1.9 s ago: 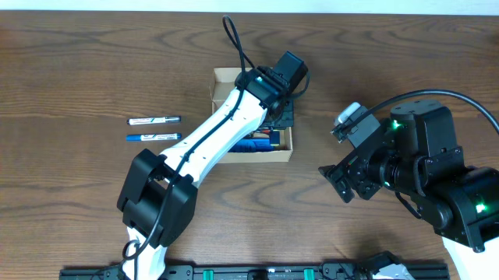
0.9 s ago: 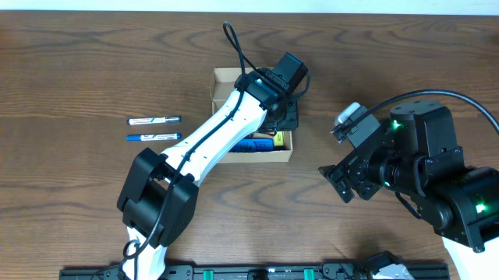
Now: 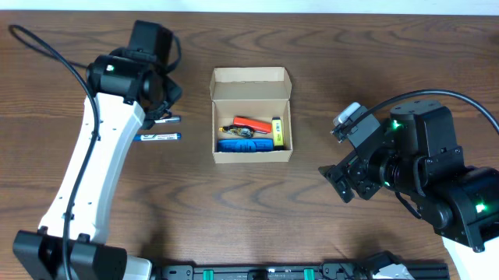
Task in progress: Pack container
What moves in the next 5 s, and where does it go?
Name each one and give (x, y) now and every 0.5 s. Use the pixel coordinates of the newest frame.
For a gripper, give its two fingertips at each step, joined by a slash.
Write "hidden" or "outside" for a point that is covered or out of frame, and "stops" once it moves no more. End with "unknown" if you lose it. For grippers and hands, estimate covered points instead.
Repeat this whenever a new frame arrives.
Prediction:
black-capped white marker: (154, 121) (154, 121) (154, 121) (154, 121) (154, 121) (154, 120) (154, 118) (169, 92) hidden (251, 128) (252, 133)
robot's left gripper: (149, 111)/(165, 96) (150, 129)/(162, 108) (162, 133)/(171, 113) (157, 127)/(163, 108) (157, 128)/(164, 109) (159, 129)/(165, 115) (162, 124)/(162, 123) (162, 92)/(163, 91) (216, 99)/(217, 100) (246, 124)/(246, 125) (244, 134)/(243, 136)

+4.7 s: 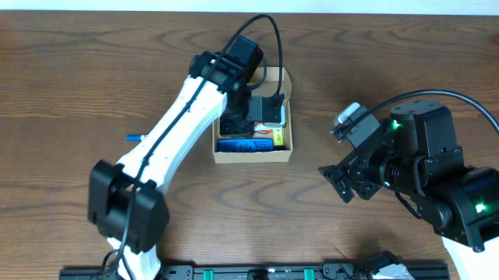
blue-capped white marker: (154, 137) hidden hidden (154, 137) (154, 137) (154, 137) (154, 137) (154, 137) (154, 137) (153, 138) (161, 120)
robot's left gripper: (246, 127)/(246, 128) (242, 133)/(242, 139) (241, 132)/(241, 142) (222, 90)/(231, 102) (133, 99)/(144, 97) (130, 137)/(146, 123) (137, 149)/(153, 122) (146, 150)/(159, 124) (147, 152)/(158, 129) (150, 143)/(152, 138) (159, 137)/(159, 135)

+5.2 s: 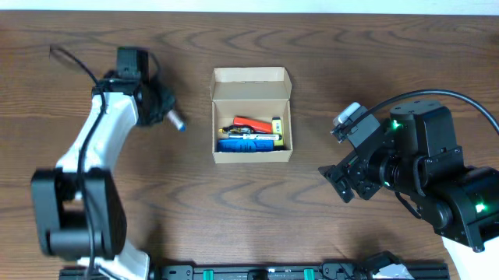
blue-capped white marker: (167, 107) hidden (244, 142) (247, 141) (253, 137) (253, 137) (253, 137) (253, 137) (253, 136) (253, 135) hidden
robot's left gripper: (165, 108)/(166, 107) (241, 104)/(242, 105) (252, 126)/(252, 127) (250, 118)/(252, 138) (237, 107)/(238, 108) (179, 87)/(180, 87) (195, 88)/(196, 88) (205, 92)/(205, 92) (218, 96)/(218, 96) (221, 87)/(221, 87) (219, 67)/(219, 67)
robot's right gripper: (320, 169)/(357, 137) (320, 169)/(357, 137) (320, 169)/(357, 137) (320, 169)/(357, 137) (320, 169)/(357, 137) (310, 164)/(346, 133) (324, 103)/(324, 103) (308, 92)/(308, 92) (285, 92)/(285, 92) (279, 89)/(279, 89) (277, 75)/(277, 75)

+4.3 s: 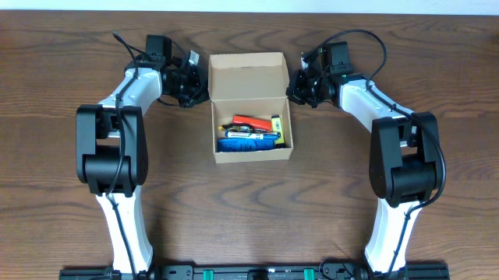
cardboard box with hinged lid: (251, 108) (251, 116) (252, 123) stops
robot's left gripper: (219, 92)/(220, 92) (220, 79)/(221, 79) (219, 59)/(219, 59) (217, 83)/(218, 83) (227, 126)/(228, 126) (224, 140)/(225, 141) (217, 143)/(217, 143) (211, 201)/(211, 201) (191, 200)/(223, 221) (189, 202)/(221, 223) (166, 169)/(202, 185)
robot's right gripper: (278, 91)/(278, 91) (279, 78)/(279, 78) (275, 72)/(275, 72) (282, 86)/(282, 86) (282, 120)/(282, 120) (283, 130)/(283, 130) (315, 150)/(315, 150) (353, 219)/(354, 219) (340, 227)/(371, 228) stops

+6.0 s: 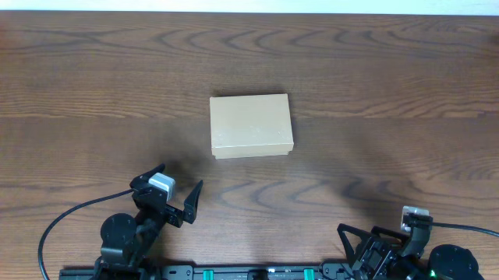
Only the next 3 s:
robot's right gripper: (340, 226)/(371, 229) (341, 226)/(371, 229) (337, 187)/(371, 189) (312, 198)/(345, 191) stops

